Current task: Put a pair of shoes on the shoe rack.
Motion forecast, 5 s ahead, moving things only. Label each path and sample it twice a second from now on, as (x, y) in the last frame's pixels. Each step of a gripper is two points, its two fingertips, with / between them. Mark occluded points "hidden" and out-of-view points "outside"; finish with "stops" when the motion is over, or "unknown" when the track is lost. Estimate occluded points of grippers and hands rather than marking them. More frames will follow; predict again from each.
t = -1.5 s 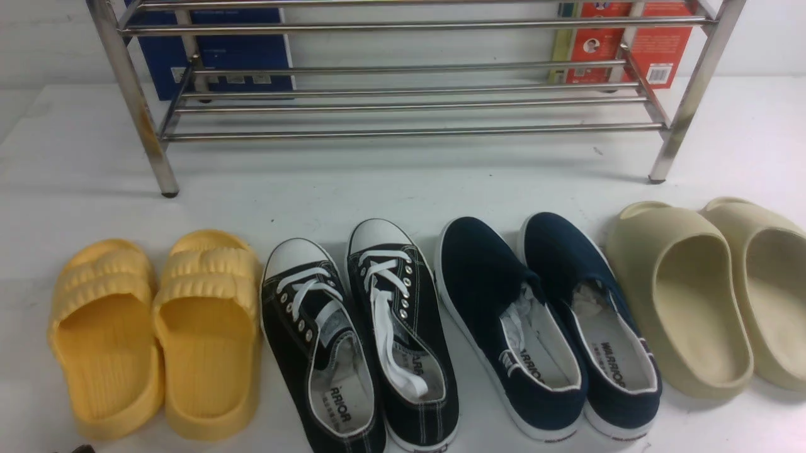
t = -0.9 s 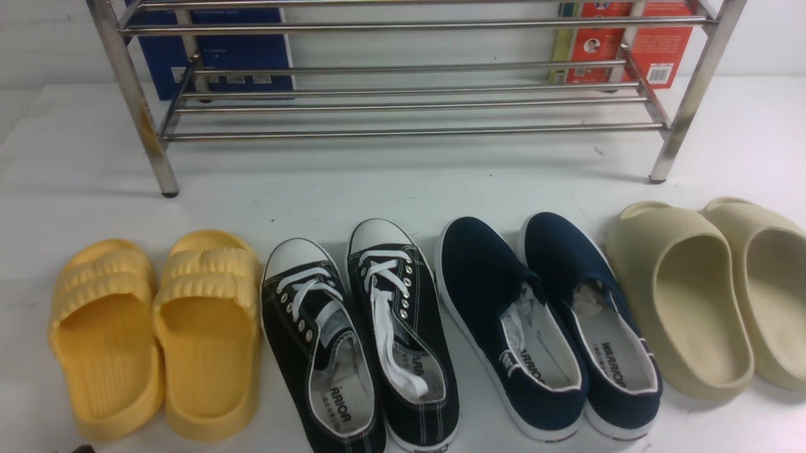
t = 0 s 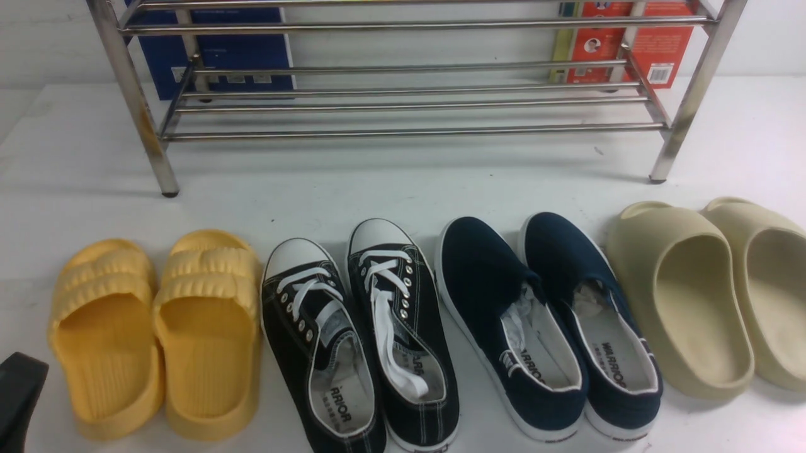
black lace-up sneaker: (322, 347) (322, 347) (322, 347) (322, 347) (322, 347) (322, 347) (319, 329) (316, 259) (309, 151) (331, 116) (317, 107)
robot's left gripper: (17, 378)/(24, 367) (121, 326)/(121, 325) (307, 341)/(307, 341) (313, 372)/(337, 370) (291, 394)/(334, 386) (305, 407)/(309, 406) (293, 384)/(293, 384) (285, 270)/(285, 270) (274, 173)/(274, 173) (300, 133)/(300, 133) (292, 123)/(292, 123)

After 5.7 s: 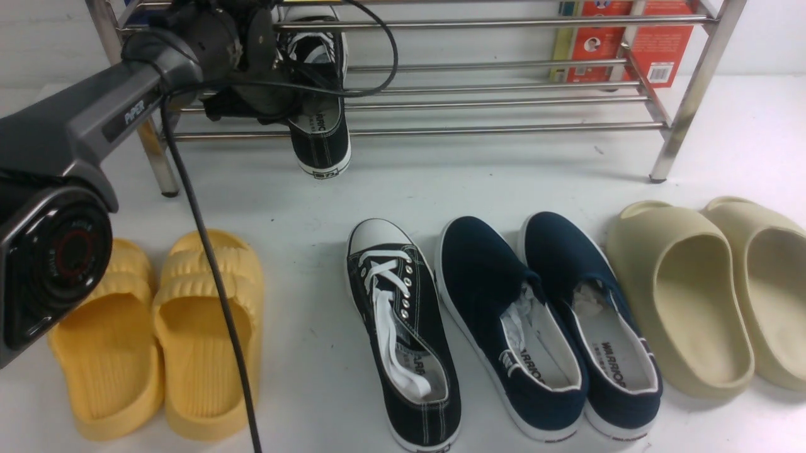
robot's left gripper: (293, 113)/(293, 113) (288, 97)/(298, 94) (274, 101)/(296, 94) (280, 151)/(287, 151) (316, 182)/(316, 182) (341, 146)/(341, 146) (337, 149)/(338, 149) (314, 164)/(314, 164) (407, 348)/(408, 348) (371, 380)/(421, 373) (379, 396)/(410, 392)

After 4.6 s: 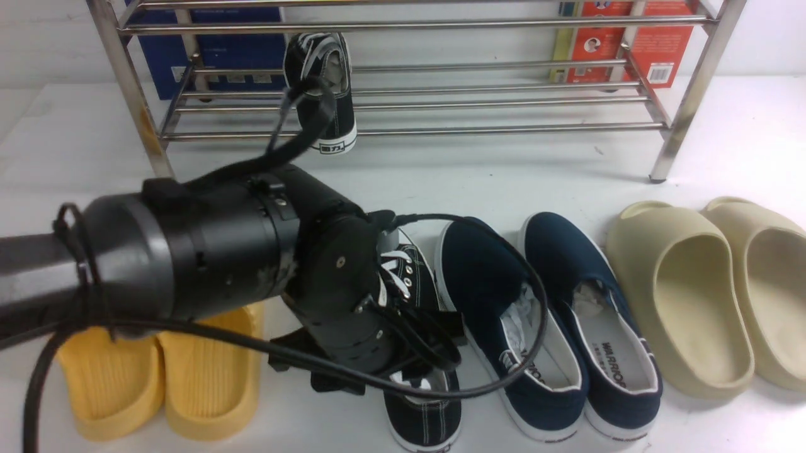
black lace-up sneaker: (404, 333) (404, 333) (435, 266) (447, 181) (430, 117) (405, 87) (403, 84) (406, 95) (409, 101) stops
robot's left gripper: (365, 384)/(415, 378) (387, 397)/(406, 394) (396, 346)/(396, 346) (429, 212)/(429, 212) (398, 146)/(398, 146) (383, 116)/(383, 116) (380, 115)/(380, 115) (387, 132)/(387, 132) (383, 121)/(387, 120) (382, 98)/(398, 92) (389, 104)/(409, 104)

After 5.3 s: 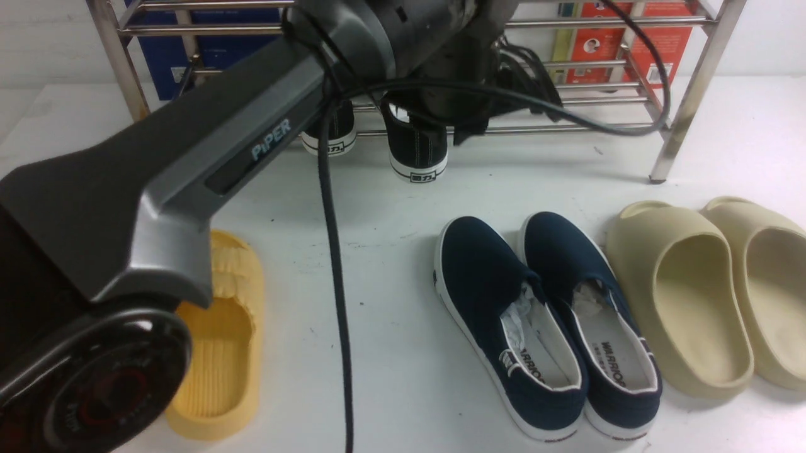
black lace-up sneaker: (411, 106) (411, 106) (407, 99) (394, 89) (387, 84) stops
robot's left gripper: (439, 133)/(455, 135) (451, 186)/(451, 186) (437, 161)/(437, 161) (409, 126)/(409, 126) (392, 136)/(392, 136) (375, 173)/(376, 173) (298, 280)/(298, 280) (292, 302)/(292, 302) (224, 312)/(224, 312) (18, 387)/(18, 387) outside

